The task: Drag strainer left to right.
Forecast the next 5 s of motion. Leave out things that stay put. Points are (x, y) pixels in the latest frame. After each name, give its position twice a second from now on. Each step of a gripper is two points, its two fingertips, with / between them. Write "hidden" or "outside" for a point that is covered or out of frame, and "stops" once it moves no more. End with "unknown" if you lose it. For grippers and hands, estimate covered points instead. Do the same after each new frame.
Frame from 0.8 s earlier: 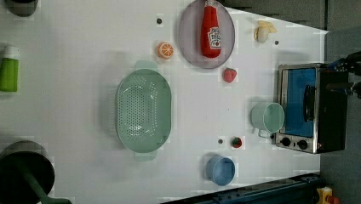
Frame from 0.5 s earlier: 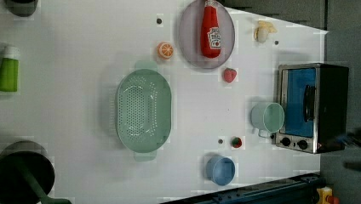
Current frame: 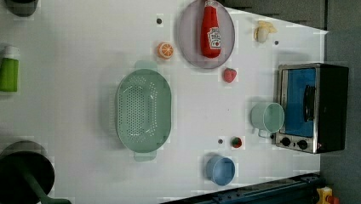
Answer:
green oval strainer: (143, 111) (143, 111) (143, 111) (143, 111) (148, 112) (155, 112) (164, 111) (179, 110) (195, 108) (212, 106) (227, 105)
black two-finger gripper: outside (244, 121)/(268, 142) (184, 118)/(201, 144) (149, 113)/(161, 140) (149, 107)/(158, 134) (160, 102)/(166, 128) (171, 100)/(175, 125) (184, 101)/(188, 126) (198, 99)/(201, 123) (213, 98)/(215, 121) (227, 97)/(228, 120)

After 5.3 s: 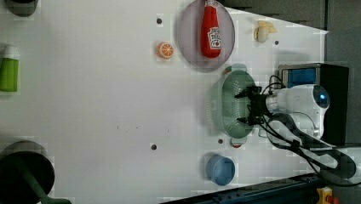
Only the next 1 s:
green oval strainer: (235, 104) (246, 106) (246, 107)
black two-finger gripper: (235, 96)/(236, 119) (243, 100)/(245, 121) (245, 101)/(252, 122)

